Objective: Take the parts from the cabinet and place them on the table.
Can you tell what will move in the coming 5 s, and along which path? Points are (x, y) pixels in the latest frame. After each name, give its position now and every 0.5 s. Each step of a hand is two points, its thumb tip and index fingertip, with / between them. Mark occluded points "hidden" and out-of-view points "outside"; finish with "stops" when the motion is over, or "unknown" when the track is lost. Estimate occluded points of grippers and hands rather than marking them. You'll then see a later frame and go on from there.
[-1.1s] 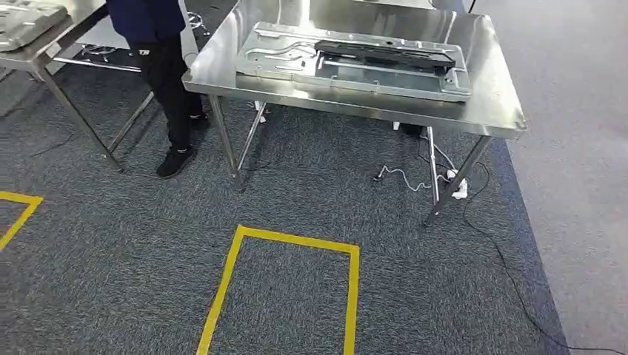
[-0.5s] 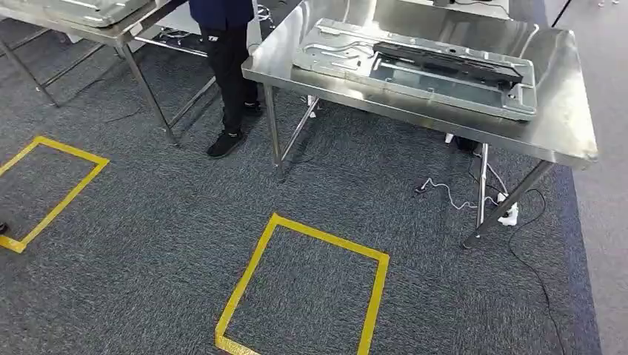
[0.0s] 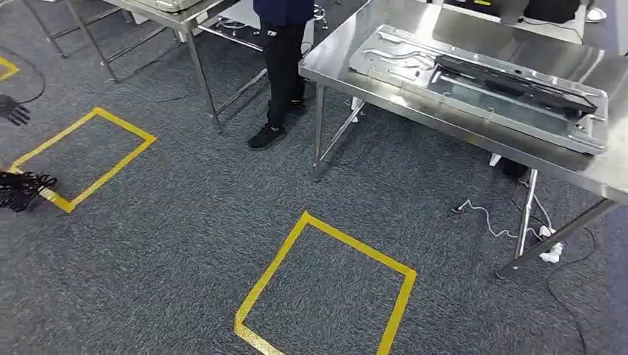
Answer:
left five-fingered robot hand: outside (29, 86)/(43, 102) (58, 49)/(73, 68) (127, 16)/(139, 34) (192, 5)/(202, 19) outside (353, 6)/(349, 19) (423, 22)/(415, 39) (485, 25)/(475, 45) outside outside
right five-fingered robot hand: (14, 101)/(30, 112) (38, 98)/(56, 118) (109, 74)/(131, 92) (191, 51)/(211, 68) (254, 38)/(265, 60) (302, 43)/(307, 64) (373, 45)/(382, 68) (426, 62)/(429, 84) (501, 83)/(504, 105) outside outside

